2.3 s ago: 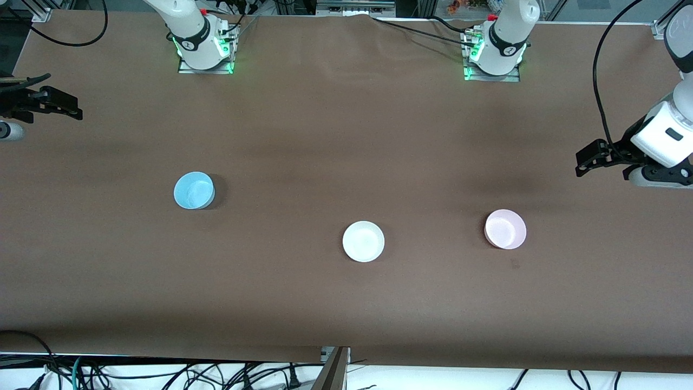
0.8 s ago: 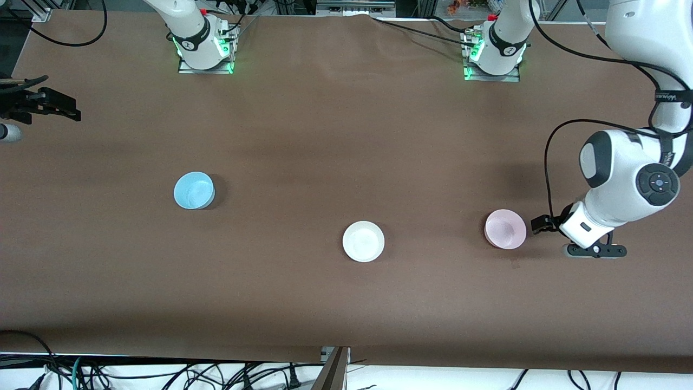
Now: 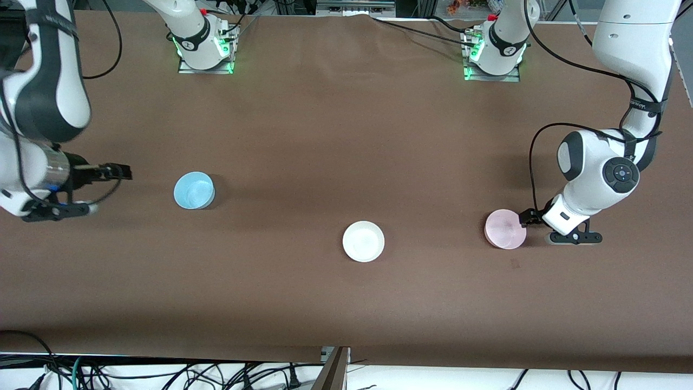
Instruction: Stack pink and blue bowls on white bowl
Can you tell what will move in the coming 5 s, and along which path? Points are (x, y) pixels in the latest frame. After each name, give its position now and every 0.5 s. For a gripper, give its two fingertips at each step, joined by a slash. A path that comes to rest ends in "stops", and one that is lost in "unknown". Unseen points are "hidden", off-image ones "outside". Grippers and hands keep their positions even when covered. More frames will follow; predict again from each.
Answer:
pink bowl: (506, 230) (506, 230) (506, 230) (507, 229) (509, 228) (501, 229) (491, 230) (453, 228) (407, 215) (380, 215) (368, 223)
robot's left gripper: (524, 226)/(554, 226) (519, 226)/(547, 226) (515, 227)/(540, 227) (517, 227)/(538, 227) (522, 226)/(530, 226) (523, 227)/(524, 227) (508, 229)/(509, 229) (470, 224)/(470, 224) (421, 209)/(422, 209) (393, 207)/(394, 207) (382, 214)/(383, 214)
robot's right gripper: (91, 180)/(128, 176) (123, 201)/(155, 197) (137, 207)/(167, 204) (151, 200)/(180, 197) (158, 194)/(185, 193) (158, 193)/(184, 194) (166, 192)/(183, 193) (174, 192)/(179, 192) (177, 192)/(178, 192) (183, 197)/(184, 197) (187, 197)/(188, 197)

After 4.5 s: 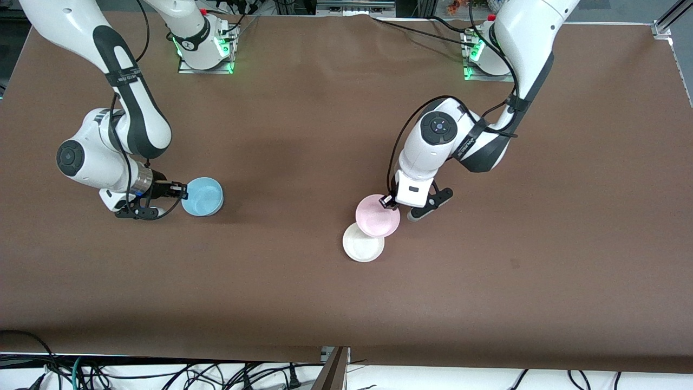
pink bowl: (378, 216) (367, 224) (365, 229) (363, 233) stops
blue bowl: (202, 197) (207, 196) (227, 203) (245, 211) (259, 218) (273, 223) (289, 228) (315, 226) (343, 228) (358, 227) (361, 228)
robot's left gripper: (392, 208)/(392, 207) (381, 214)/(381, 214) (377, 220)/(378, 220) (375, 222)/(375, 221) (374, 225)/(375, 224) (374, 229)/(379, 224) (375, 237)/(388, 223) (414, 244)/(430, 228) (481, 238)/(502, 224) (515, 231)/(541, 222) (539, 229)/(567, 223)
robot's right gripper: (184, 197)/(185, 197) (188, 198)/(188, 198) (209, 203)/(209, 203) (225, 209)/(225, 209) (240, 218)/(240, 219) (257, 220)/(257, 220) (265, 225)/(265, 225) (298, 222)/(299, 222) (325, 223)/(326, 223) (342, 222)/(342, 222) (347, 224)/(348, 224)

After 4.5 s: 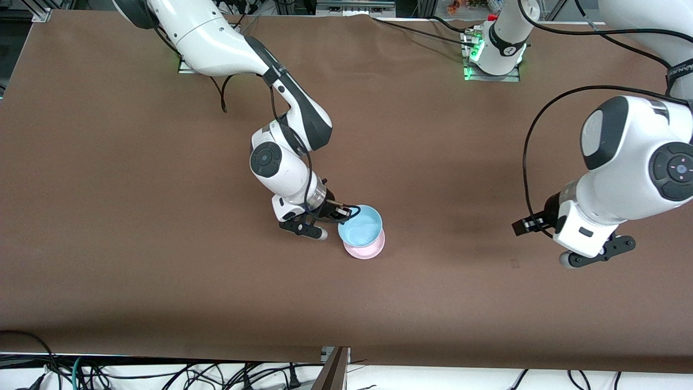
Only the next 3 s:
robot's left gripper: (518, 230)/(544, 221) (540, 229)/(568, 223) (559, 219)/(590, 216) (579, 193)/(613, 190) (596, 152)/(634, 149) (582, 161)/(618, 158) (576, 163)/(612, 161)
robot's right gripper: (343, 222)/(343, 222) (347, 224)/(348, 224) (348, 226)/(348, 226) (347, 227)/(347, 228) (345, 228)/(348, 229) (330, 225)/(353, 230) (235, 221)/(269, 218)

